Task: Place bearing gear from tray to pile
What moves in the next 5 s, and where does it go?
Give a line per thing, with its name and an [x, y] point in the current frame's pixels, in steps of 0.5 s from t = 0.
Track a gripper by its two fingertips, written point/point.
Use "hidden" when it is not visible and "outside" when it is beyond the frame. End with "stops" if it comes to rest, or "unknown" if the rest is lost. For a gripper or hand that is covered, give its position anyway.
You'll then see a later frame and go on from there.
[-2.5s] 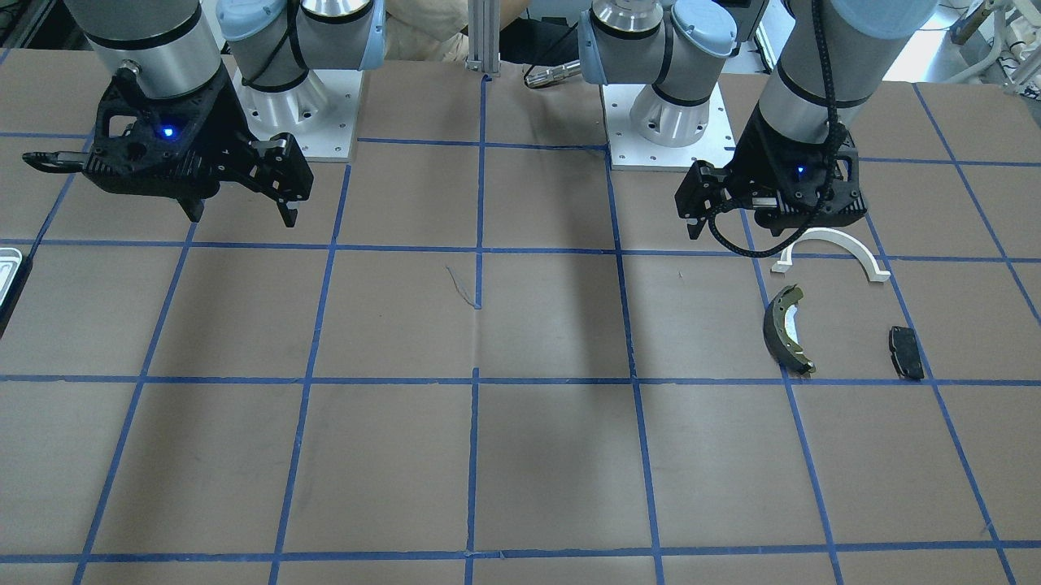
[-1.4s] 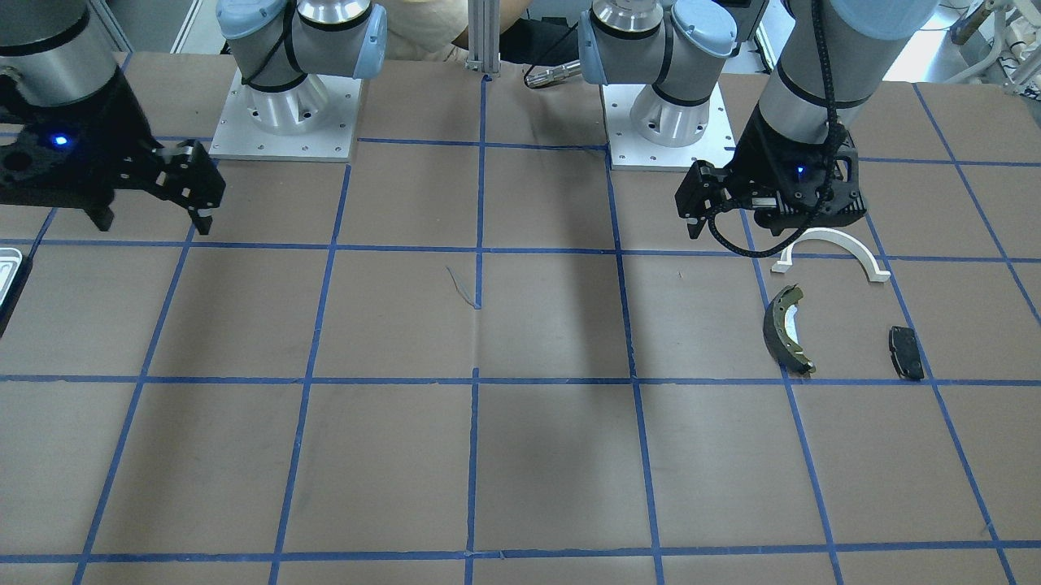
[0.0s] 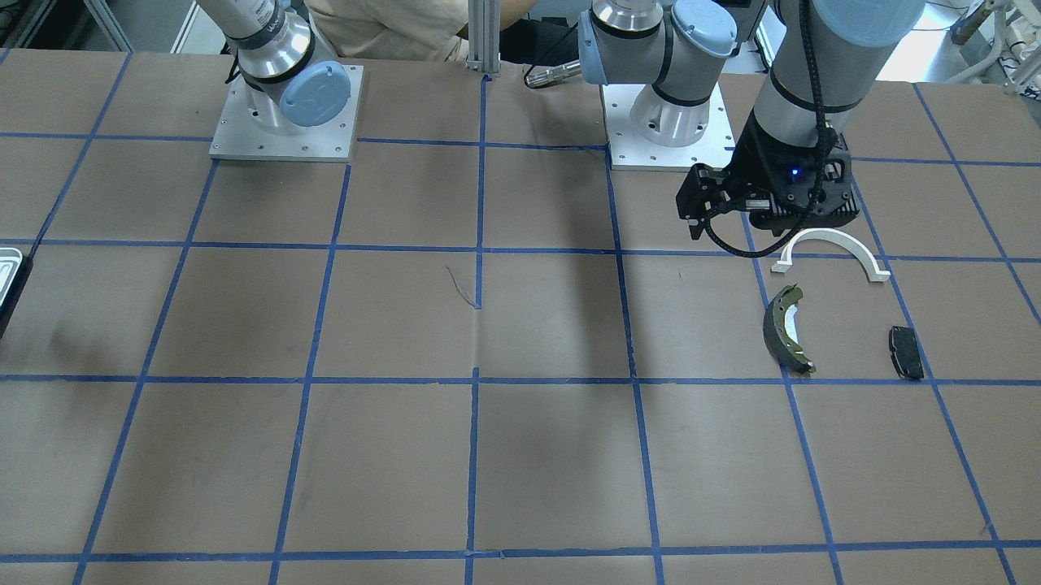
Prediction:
robot's left gripper: [769, 233]/[695, 236] [770, 233]/[697, 236] [770, 233]/[697, 236] [769, 235]/[696, 238] [769, 235]/[696, 238] [769, 235]/[695, 237] [769, 235]/[696, 237] [768, 237]/[694, 240] [764, 241]/[692, 243] [759, 243]/[687, 244] [736, 265]/[667, 266]
robot's right gripper: outside outside outside outside outside outside [14, 370]/outside [278, 394]/[260, 391] [476, 359]/[460, 356] [520, 354]/[495, 352] [396, 408]/[330, 409]

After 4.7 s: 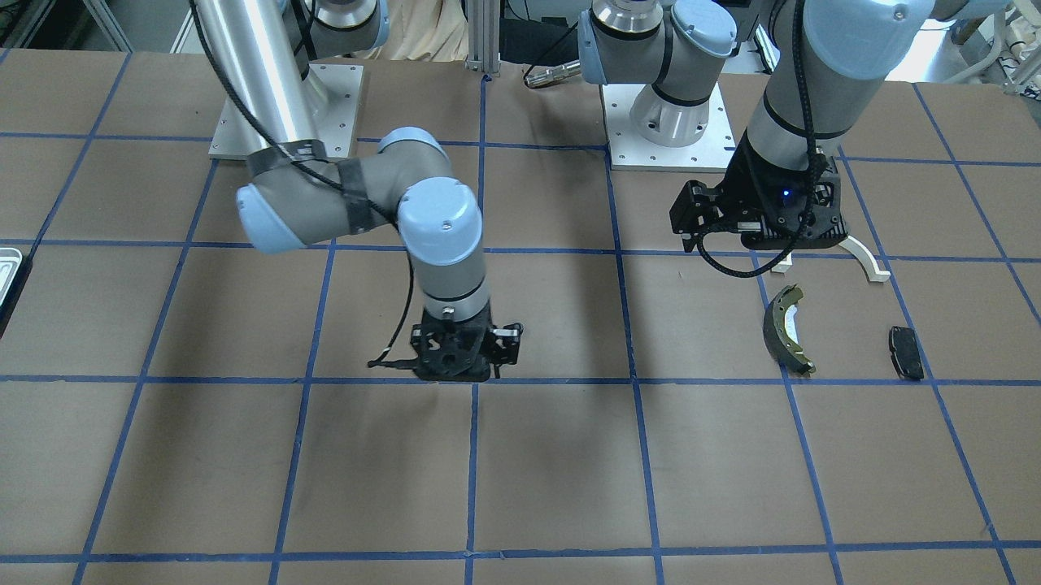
robot's left gripper: [759, 246]/[687, 248] [699, 279]/[632, 278] [611, 309]/[549, 302] [569, 319]/[513, 310] [548, 330]/[497, 321] [539, 338]/[499, 331] [533, 337]/[504, 332] [526, 336]/[512, 334] [550, 347]/[537, 346] [708, 363]/[692, 361] [850, 355]/[836, 354]
robot's right gripper: [501, 372]/[463, 371] [308, 417]/[237, 417] [69, 385]/outside outside outside outside outside outside outside outside [62, 381]/[44, 381]

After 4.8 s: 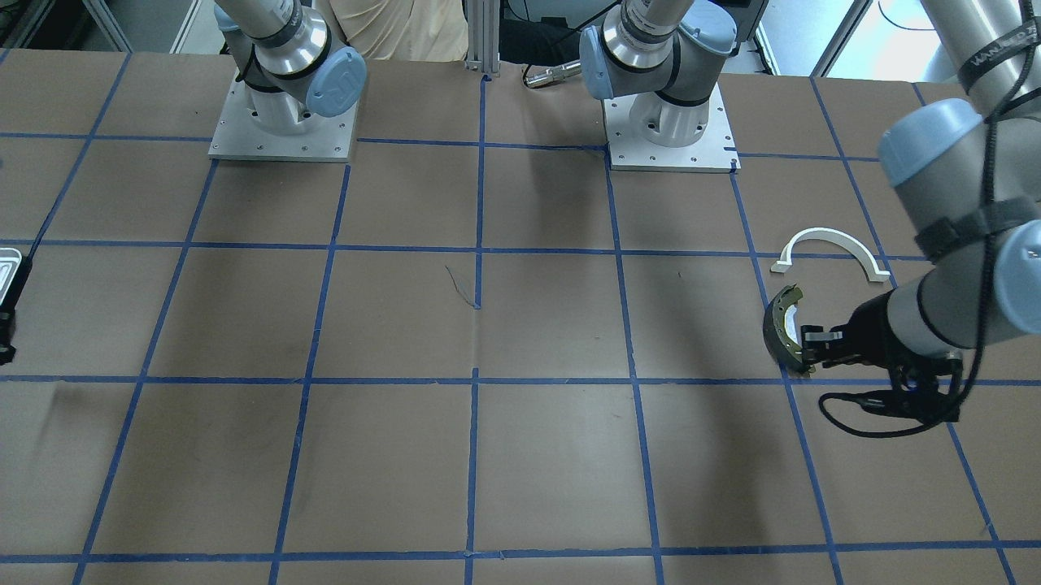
robot's left gripper: [818, 360]/[803, 358] [867, 348]/[854, 347] [858, 345]/[846, 345] [837, 342]/[826, 341] [832, 343]/[821, 342] [843, 342]/[815, 341] [866, 351]/[810, 349] [749, 360]/[683, 353] [600, 336]/[537, 324] [543, 324]/[486, 312] [536, 318]/[485, 306]
robot's right gripper: outside [229, 395]/[212, 394] [436, 353]/[421, 352] [506, 315]/[489, 314] [507, 332]/[460, 328] [393, 343]/[318, 339] [279, 281]/[187, 277] [289, 242]/[203, 237] [284, 250]/[195, 245] [285, 247]/[194, 248] [273, 237]/[179, 237]

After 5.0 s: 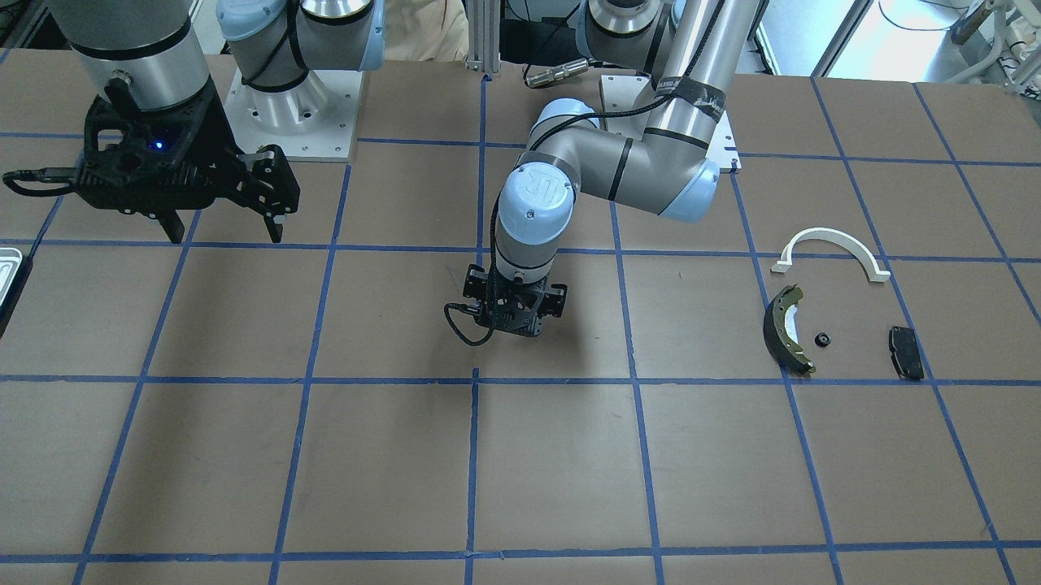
robot's left gripper: [536, 318]/[485, 306] [526, 317]/[490, 309] [524, 317]/[489, 309] [521, 317]/[489, 310] [519, 317]/[490, 310] [510, 318]/[496, 314] [575, 346]/[560, 342] [778, 355]/[762, 352] [881, 344]/[866, 342] [866, 347]/[853, 346] [855, 342]/[842, 341]
robot's right gripper: [273, 237]/[180, 237] [274, 236]/[181, 235] [275, 235]/[185, 233] [273, 231]/[184, 226] [276, 227]/[187, 223] [286, 224]/[199, 221] stops

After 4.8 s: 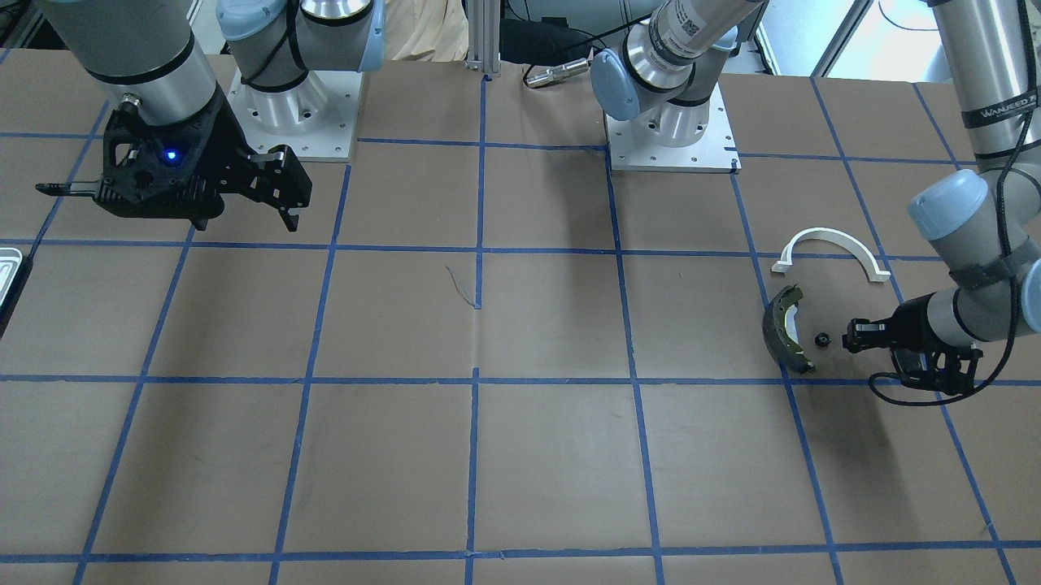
robot's left gripper: [856, 343]/[844, 342] [852, 340]/[840, 339] [849, 339]/[836, 338] [849, 340]/[835, 338] [863, 341]/[835, 337] [907, 347]/[851, 338] [904, 332]/[827, 327] [823, 300]/[742, 291] [757, 276]/[681, 262] [755, 236]/[681, 227] [749, 227]/[676, 222]

